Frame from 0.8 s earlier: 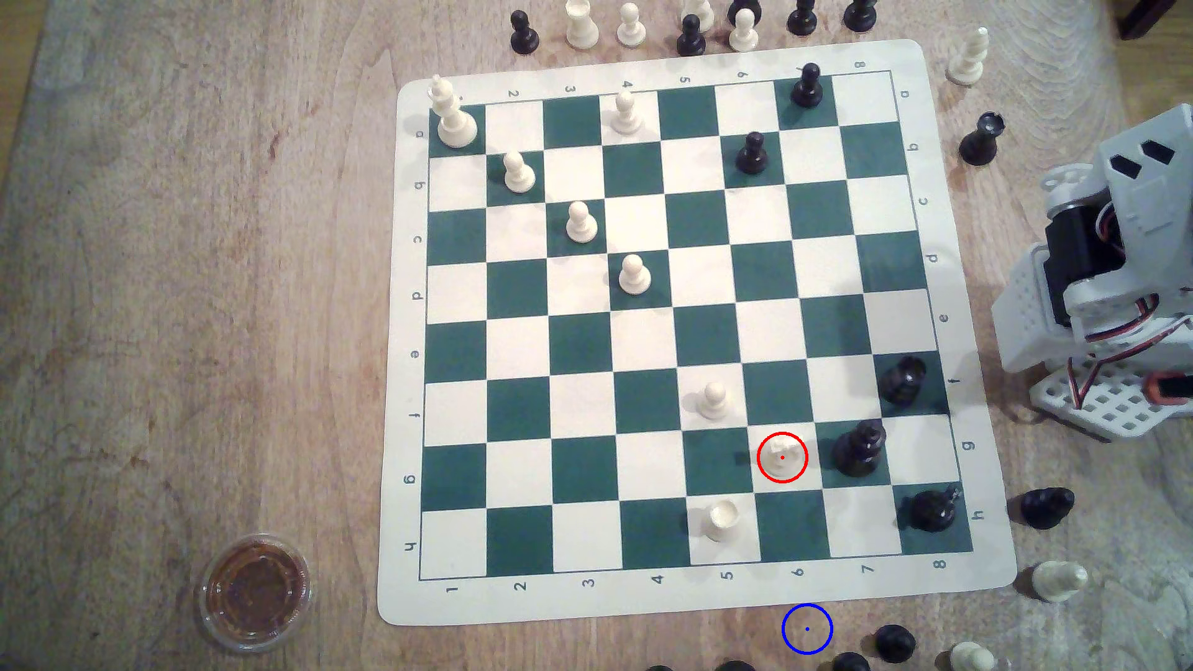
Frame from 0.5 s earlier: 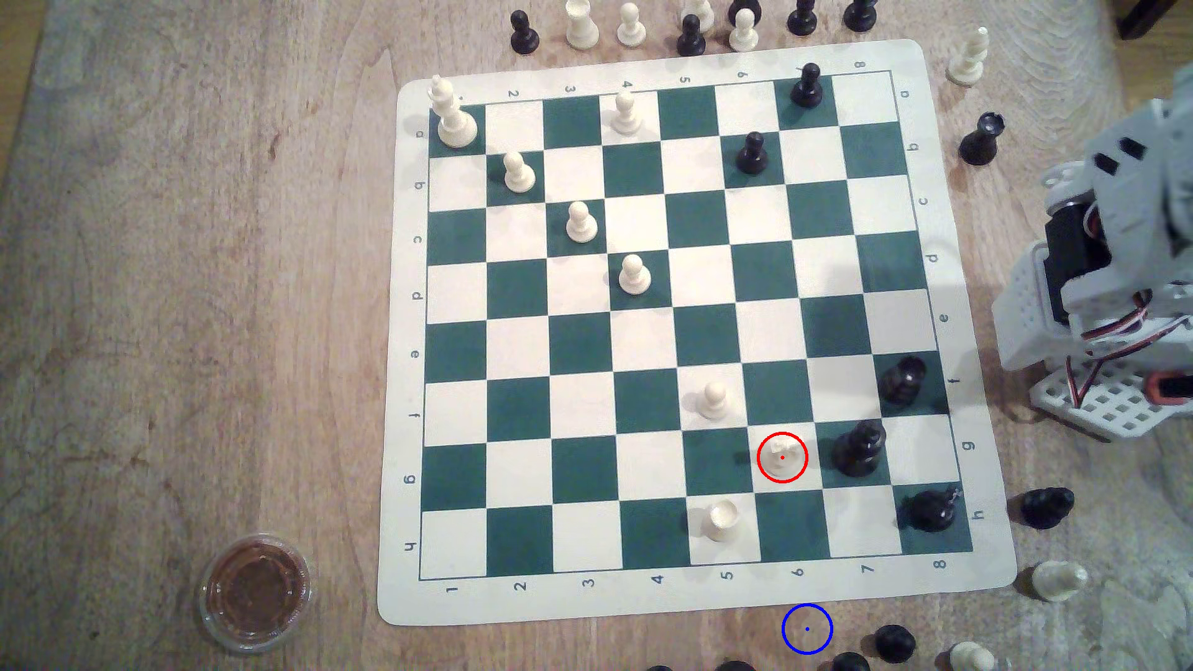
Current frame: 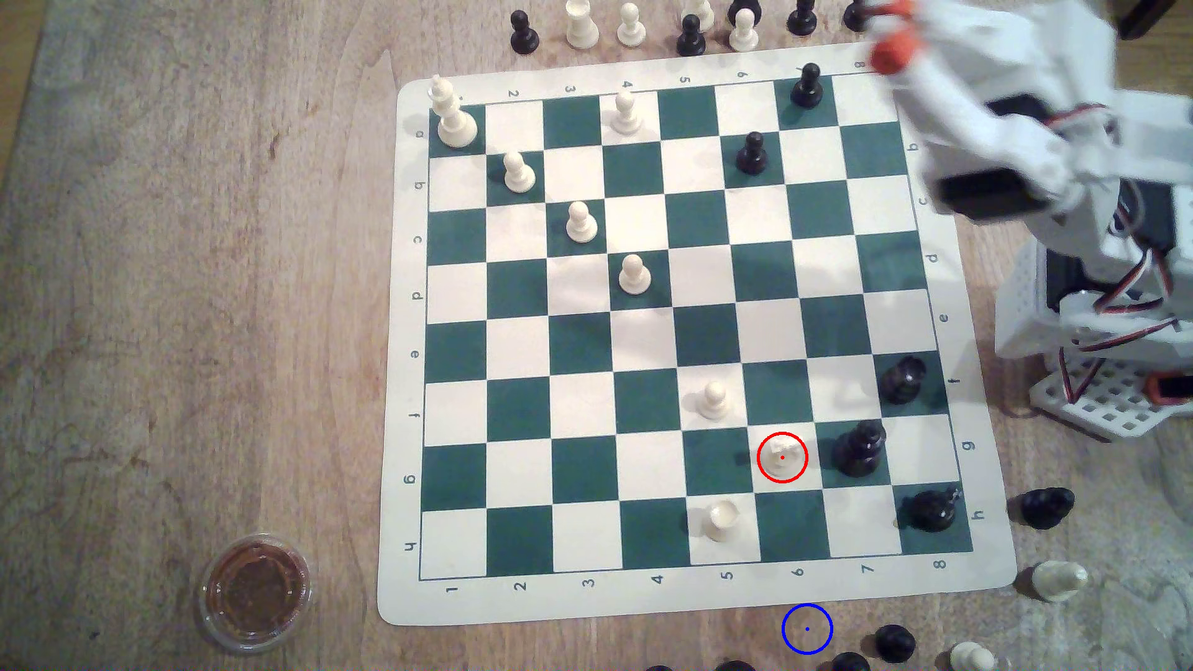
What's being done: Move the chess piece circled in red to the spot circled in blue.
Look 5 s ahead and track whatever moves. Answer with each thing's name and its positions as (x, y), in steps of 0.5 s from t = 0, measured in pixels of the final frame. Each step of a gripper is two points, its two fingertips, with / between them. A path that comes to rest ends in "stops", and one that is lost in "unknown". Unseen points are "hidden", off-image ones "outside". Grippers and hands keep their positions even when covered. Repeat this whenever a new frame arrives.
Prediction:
gripper: (823, 48)/(823, 48) (773, 235)/(774, 235) (850, 380)/(869, 376) (812, 424)/(836, 420) (800, 450)/(823, 443) (780, 463)/(801, 457) (782, 463)/(787, 461) (802, 513)/(807, 510) (808, 618)/(812, 614) (817, 655)/(821, 651) (814, 647)/(818, 643)

